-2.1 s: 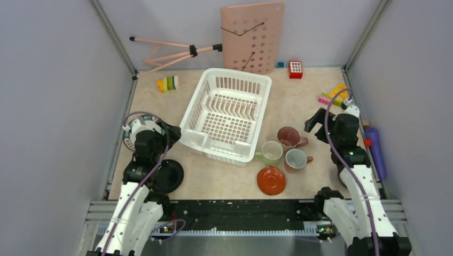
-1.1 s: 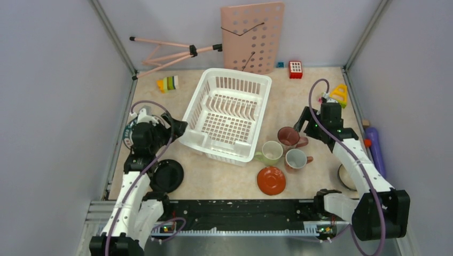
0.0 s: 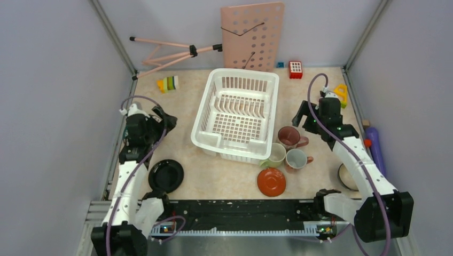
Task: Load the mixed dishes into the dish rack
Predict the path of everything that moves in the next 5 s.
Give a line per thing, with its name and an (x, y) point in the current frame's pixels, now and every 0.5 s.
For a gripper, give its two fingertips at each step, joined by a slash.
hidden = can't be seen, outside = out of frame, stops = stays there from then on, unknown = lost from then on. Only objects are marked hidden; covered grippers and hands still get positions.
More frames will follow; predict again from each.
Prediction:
white plate with green rim: (144, 133) (144, 133) (144, 133) (144, 132) (148, 125) (150, 110) (161, 82) (202, 66) (218, 65) (221, 67) (219, 74)
robot's left gripper: (163, 130)/(176, 118) (134, 158)/(136, 139) (138, 160)/(138, 143) (139, 150)/(139, 142) (139, 142)/(139, 142) (139, 124)/(139, 124) (140, 99)/(140, 99) (183, 74)/(183, 74) (208, 72)/(208, 72) (215, 60)/(215, 60) (209, 74)/(209, 74)
robot's right gripper: (293, 120)/(311, 126) (289, 119)/(305, 126) (285, 119)/(301, 126) (286, 118)/(302, 124) (287, 118)/(303, 124) (288, 117)/(303, 123) (288, 117)/(304, 123) (290, 116)/(306, 123) (292, 115)/(309, 122) stops

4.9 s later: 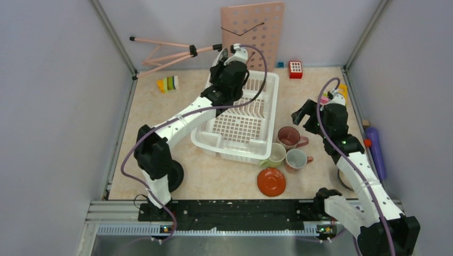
white plate with green rim: (219, 71) (218, 83) (217, 91) stops
black plate: (166, 176) (166, 176) (166, 176) (166, 176) (166, 176) (166, 176) (166, 176) (165, 176) (170, 176) (183, 173) (186, 173)
robot's left gripper: (213, 69)/(213, 69) (210, 79)/(210, 79) (211, 89)/(211, 89) (197, 91)/(212, 93) (177, 102)/(194, 99) (171, 133)/(186, 127) (168, 161)/(183, 148) (173, 177)/(185, 164) (180, 166)/(180, 166) (175, 161)/(175, 161) (168, 161)/(179, 151)
robot's right gripper: (293, 114)/(310, 121) (292, 115)/(309, 121) (293, 115)/(310, 122) (292, 117)/(310, 124) (276, 115)/(294, 120) (268, 113)/(287, 116) (266, 110)/(276, 112) (270, 96)/(280, 100) (268, 98)/(281, 103) (269, 94)/(284, 100) (233, 124)/(250, 121)

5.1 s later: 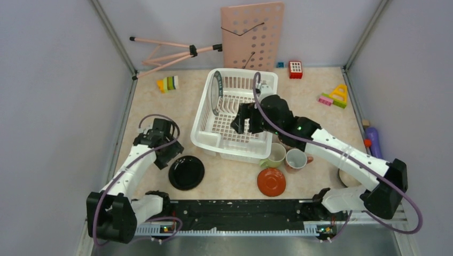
white plastic dish rack: (234, 115) (234, 115) (234, 115) (237, 112) (242, 107) stops
white plate with green rim: (217, 93) (217, 93) (217, 93) (220, 89) (226, 84) stops
black plate: (186, 173) (186, 173) (188, 174) (190, 165) (191, 152) (176, 140) (170, 114) (222, 100) (243, 102) (257, 105) (271, 105)
robot's left gripper: (167, 165)/(180, 153) (173, 185)/(186, 170) (184, 197)/(196, 183) (190, 176)/(191, 175) (182, 164)/(182, 164) (166, 149)/(166, 149) (156, 126)/(156, 126) (214, 112)/(214, 112) (227, 108)/(227, 108) (200, 109)/(217, 103) (193, 121)/(206, 118)
robot's right gripper: (232, 124)/(249, 121) (239, 118)/(257, 116) (245, 118)/(263, 116) (246, 117)/(266, 115) (247, 117)/(266, 115) (237, 127)/(254, 123) (238, 120)/(253, 117) (245, 106)/(258, 105) (252, 105)/(257, 105) (269, 109)/(270, 110) (281, 110)/(282, 110)

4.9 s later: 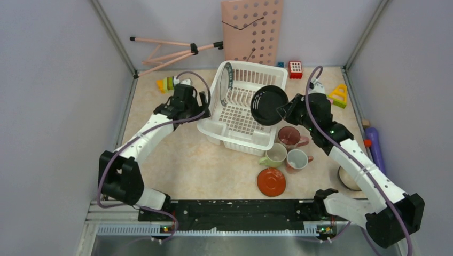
white plastic dish rack: (242, 107) (240, 110) (236, 115) stops
white plate with green rim: (226, 84) (224, 86) (220, 91) stops
black plate: (270, 105) (272, 105) (264, 108) (254, 107) (244, 104) (241, 106) (244, 111) (246, 112) (246, 112) (246, 113) (245, 116)
robot's left gripper: (192, 118)/(209, 113) (195, 127)/(199, 126) (182, 139)/(197, 135) (200, 120)/(213, 118) (219, 113)/(227, 111) (225, 112)/(229, 111) (223, 111)/(226, 111) (227, 113)/(229, 112) (228, 111)/(228, 111) (226, 113)/(226, 113) (221, 115)/(229, 112)
robot's right gripper: (279, 109)/(280, 110) (284, 109)/(285, 109) (276, 110)/(277, 111) (265, 107)/(266, 107) (255, 105)/(255, 105) (252, 108)/(252, 108) (254, 113)/(255, 113) (255, 114)/(256, 114) stops

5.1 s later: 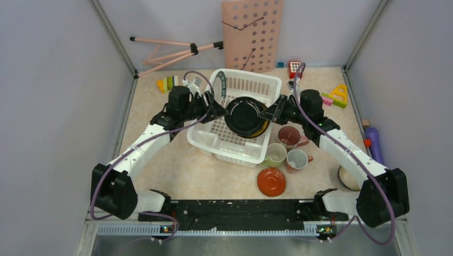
black plate: (245, 117) (246, 117) (244, 117) (242, 118) (235, 114) (227, 102) (231, 95) (229, 95) (228, 94) (226, 95) (223, 95)
yellow patterned plate: (250, 120) (250, 121) (250, 122) (251, 125) (256, 123) (276, 112) (283, 105) stops
robot's left gripper: (222, 116)/(229, 112) (229, 120)/(235, 117) (231, 118)/(231, 118) (227, 119)/(227, 119) (222, 115)/(222, 115) (212, 101)/(212, 101) (219, 89)/(219, 89) (219, 87)/(219, 87) (218, 91)/(218, 91) (221, 97)/(221, 97) (215, 101)/(223, 104)
robot's right gripper: (259, 114)/(260, 115) (259, 116)/(260, 116) (260, 116)/(261, 117) (260, 120)/(261, 120) (262, 118)/(263, 119) (286, 107)/(287, 108) (296, 102)/(298, 103) stops

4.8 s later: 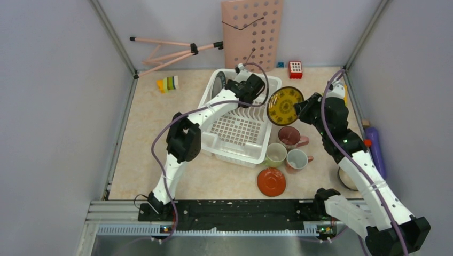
yellow patterned plate: (285, 106) (282, 108) (274, 111) (265, 113) (261, 113) (258, 110) (255, 110) (250, 92) hidden hidden hidden
robot's left gripper: (219, 99)/(222, 100) (213, 98)/(225, 102) (213, 91)/(231, 93) (215, 108)/(232, 107) (220, 106)/(231, 105) (232, 107)/(236, 105) (242, 110)/(243, 110) (236, 94)/(236, 94) (225, 96)/(225, 96) (219, 95)/(219, 95) (222, 99)/(222, 99)
robot's right gripper: (296, 104)/(297, 105) (294, 105)/(295, 106) (283, 105)/(284, 106) (275, 108)/(276, 108) (271, 107)/(272, 107) (269, 104)/(269, 104) (265, 104)/(266, 104) (271, 105)/(284, 109) (281, 102)/(296, 107) stops

